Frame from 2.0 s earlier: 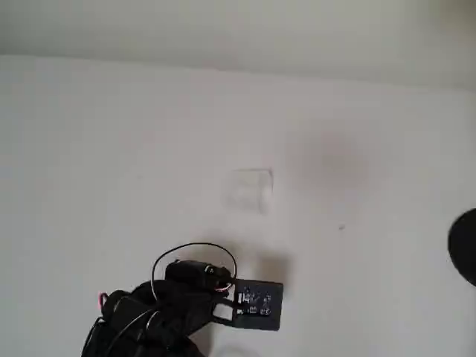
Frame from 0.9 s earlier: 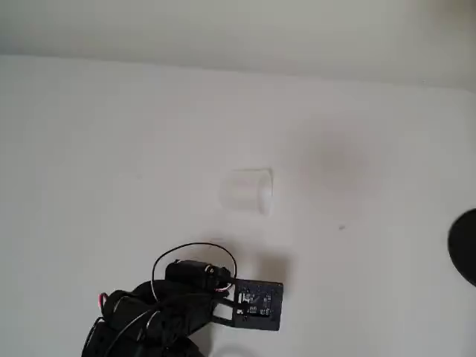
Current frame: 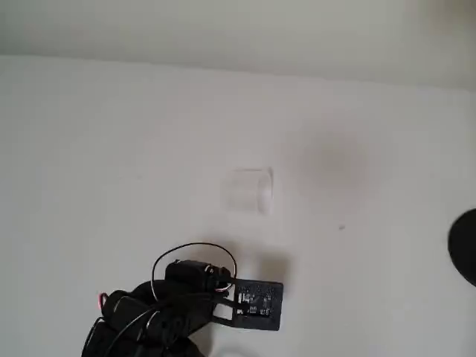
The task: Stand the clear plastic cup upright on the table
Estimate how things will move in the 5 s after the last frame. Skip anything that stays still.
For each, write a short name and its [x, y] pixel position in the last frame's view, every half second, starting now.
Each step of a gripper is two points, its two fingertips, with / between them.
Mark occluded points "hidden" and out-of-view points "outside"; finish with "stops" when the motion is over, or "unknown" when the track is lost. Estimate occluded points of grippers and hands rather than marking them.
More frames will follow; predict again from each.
clear plastic cup: [247, 190] [247, 190] [247, 190] [247, 190] [249, 190] [256, 174] [266, 137] [254, 153] [244, 173] [241, 179] [244, 176]
gripper: [232, 265]/[232, 265] [236, 246]/[236, 232] [227, 224]/[218, 173] [235, 201]/[237, 146] [260, 204]/[268, 160] [259, 184]/[260, 150] [290, 126]/[267, 90] [287, 131]/[253, 105] [266, 161]/[231, 149] [266, 174]/[231, 166] [268, 165]/[216, 156]

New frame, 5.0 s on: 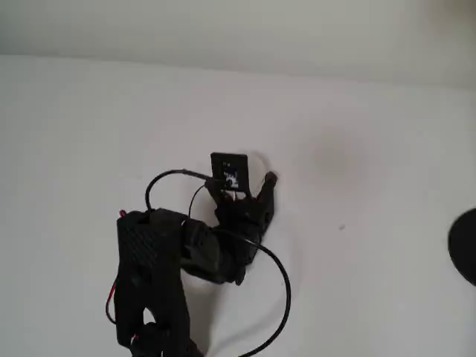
gripper: [268, 165]/[216, 156] [263, 162]/[207, 149] [260, 167]/[204, 132] [243, 194]/[226, 162] [225, 239]/[225, 238] [232, 257]/[232, 257] stops

